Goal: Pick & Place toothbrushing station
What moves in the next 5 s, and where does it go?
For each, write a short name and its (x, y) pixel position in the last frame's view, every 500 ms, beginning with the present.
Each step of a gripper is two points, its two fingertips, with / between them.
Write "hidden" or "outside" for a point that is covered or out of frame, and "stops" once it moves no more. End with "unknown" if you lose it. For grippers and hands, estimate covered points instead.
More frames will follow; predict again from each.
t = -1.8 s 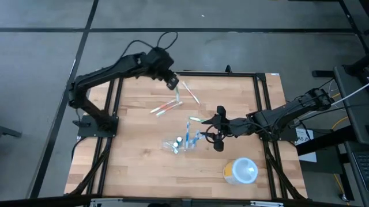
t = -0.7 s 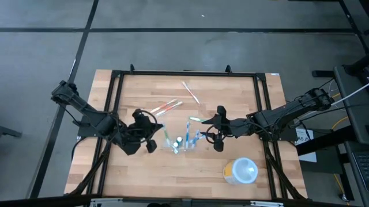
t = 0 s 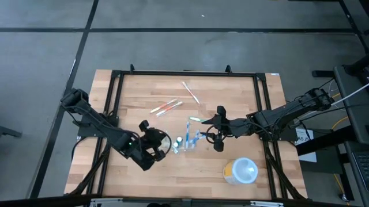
green and white toothbrush: (205, 121) (205, 121) (205, 121) (205, 121) (205, 121) (204, 121) (203, 121) (204, 121) (203, 123) (200, 125) (187, 131)
robot's left gripper: (166, 133)/(166, 134) (163, 127)/(168, 135) (159, 128)/(165, 139) (151, 130)/(157, 142) (153, 117)/(160, 128) (152, 116)/(159, 127) (152, 116)/(159, 127) (152, 116)/(159, 127) (152, 116)/(159, 127) (150, 114)/(157, 125) (147, 121)/(153, 130)
robot's right gripper: (200, 133)/(202, 124) (202, 131)/(204, 122) (225, 118)/(229, 110) (237, 119)/(241, 112) (222, 121)/(226, 114) (219, 125)/(222, 119) (217, 125)/(220, 118) (217, 127)/(218, 123) (221, 132)/(221, 132) (219, 139)/(219, 139) (199, 144)/(199, 144)

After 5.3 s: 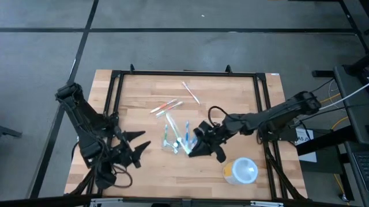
green and white toothbrush: (178, 134) (172, 136) (171, 132) (171, 129) (172, 128) (175, 128) (177, 129) (177, 129) (175, 127) (164, 123) (153, 127)
robot's left gripper: (146, 132)/(151, 141) (159, 142)/(162, 148) (166, 140)/(168, 145) (173, 139)/(174, 143) (176, 137)/(178, 141) (178, 135)/(179, 137) (180, 135)/(180, 136) (180, 136)/(180, 137) (178, 133)/(178, 133) (167, 126)/(167, 127) (147, 123)/(147, 123)
robot's right gripper: (189, 156)/(189, 156) (186, 158)/(186, 158) (183, 152)/(183, 152) (183, 152)/(183, 152) (183, 150)/(183, 150) (183, 150)/(183, 150) (183, 150)/(183, 150) (184, 151)/(183, 151) (185, 153)/(180, 147) (192, 171)/(187, 163) (197, 176)/(191, 166)

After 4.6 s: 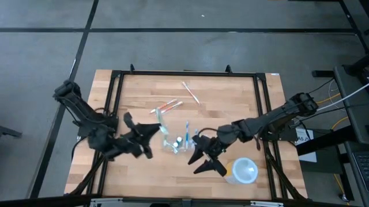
green and white toothbrush: (162, 122) (151, 128) (155, 133) (166, 137) (170, 137) stops
robot's left gripper: (161, 125)/(162, 125) (146, 125)/(146, 125) (155, 133)/(155, 134) (165, 137)/(165, 137) (166, 136)/(166, 137) (162, 128)/(166, 135) (156, 98)/(160, 103) (160, 87)/(163, 91) (162, 89)/(164, 92) (167, 99)/(168, 103) (170, 99)/(171, 103)
robot's right gripper: (193, 173)/(188, 164) (197, 174)/(192, 164) (199, 161)/(196, 150) (200, 160)/(198, 149) (200, 156)/(199, 145) (200, 156)/(199, 145) (201, 156)/(200, 144) (205, 157)/(204, 145) (217, 151)/(217, 139) (222, 156)/(222, 144) (225, 162)/(225, 150)

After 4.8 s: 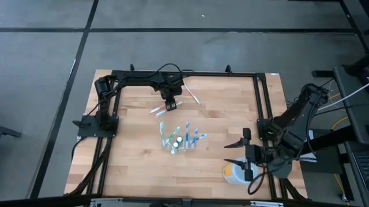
orange and white toothbrush: (164, 106) (164, 103) (165, 100) (168, 103) (174, 112) (179, 121) (187, 130) (193, 133) (194, 135) stops
robot's left gripper: (170, 99)/(171, 103) (170, 99)/(171, 102) (172, 99)/(172, 100) (173, 90)/(173, 90) (174, 90)/(174, 90) (179, 115)/(179, 115) (193, 130)/(193, 130) (197, 130)/(197, 130) (193, 133)/(193, 133) (196, 133)/(196, 133) (193, 135)/(195, 138)
robot's right gripper: (224, 159)/(224, 147) (226, 163)/(227, 151) (226, 162)/(227, 150) (226, 160)/(227, 148) (234, 161)/(236, 150) (234, 160)/(236, 148) (234, 158)/(236, 147) (233, 160)/(236, 148) stops

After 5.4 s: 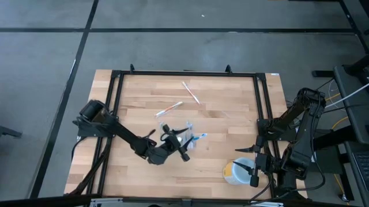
red and white toothbrush: (191, 93) (191, 93) (191, 93) (191, 93) (191, 93) (191, 93) (191, 93) (191, 93) (193, 93) (197, 103) (200, 107)
robot's left gripper: (189, 129)/(194, 136) (185, 114)/(185, 114) (171, 98)/(172, 99) (159, 98)/(159, 99) (150, 95)/(151, 96) (152, 99)/(153, 101) (152, 104)/(152, 105) (152, 104)/(152, 105) (152, 105)/(152, 106) (150, 109)/(150, 110) (147, 116)/(147, 117)
robot's right gripper: (233, 161)/(235, 150) (233, 158)/(235, 147) (221, 129)/(226, 120) (201, 96)/(205, 89) (194, 91)/(200, 86) (192, 89)/(197, 84) (186, 87)/(192, 83) (190, 90)/(195, 86) (195, 97)/(199, 94) (202, 110)/(203, 109) (202, 108)/(205, 103)

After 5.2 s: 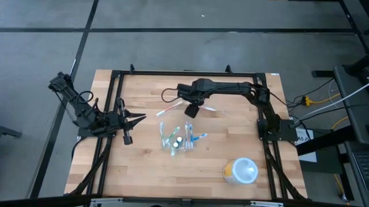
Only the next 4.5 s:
red and white toothbrush: (201, 106) (201, 106) (201, 106) (199, 106) (194, 106) (188, 111) (187, 123) (194, 131) (191, 138) (190, 139)
robot's right gripper: (195, 108)/(199, 102) (196, 105)/(199, 100) (196, 111)/(198, 105) (196, 108)/(196, 108) (190, 104)/(190, 104) (181, 107)/(181, 107) (191, 120)/(191, 120) (193, 130)/(193, 130) (189, 137)/(189, 137) (191, 137)/(191, 137)

